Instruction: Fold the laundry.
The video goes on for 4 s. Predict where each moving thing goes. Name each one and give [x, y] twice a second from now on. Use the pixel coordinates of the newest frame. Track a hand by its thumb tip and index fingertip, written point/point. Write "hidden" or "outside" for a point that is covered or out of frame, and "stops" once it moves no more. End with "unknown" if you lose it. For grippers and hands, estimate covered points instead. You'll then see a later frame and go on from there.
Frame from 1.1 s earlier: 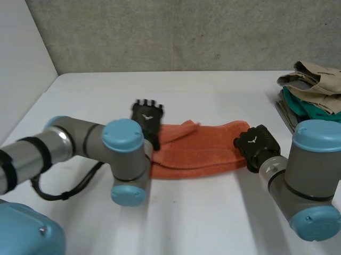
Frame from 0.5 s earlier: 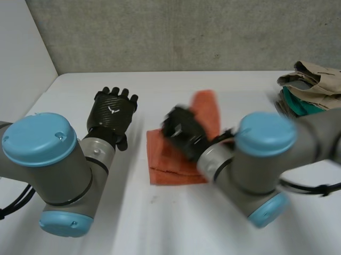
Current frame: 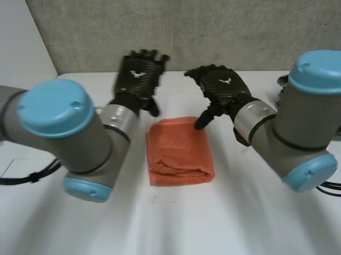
orange towel: [180, 151] [178, 152] [177, 152] [188, 146] [250, 113] [313, 80] hidden hidden hidden
left robot hand: [156, 114]/[166, 57] [163, 123]/[184, 67] [170, 132]/[202, 76] [177, 139]/[217, 83] [177, 135]/[217, 75] [178, 130]/[218, 68] [147, 116]/[173, 51] [107, 100]/[117, 32] [67, 83]/[61, 13]
right robot hand: [197, 126]/[186, 74] [192, 146]/[178, 98] [186, 165]/[170, 123] [182, 180]/[164, 142] outside outside outside outside [257, 67]/[246, 14]

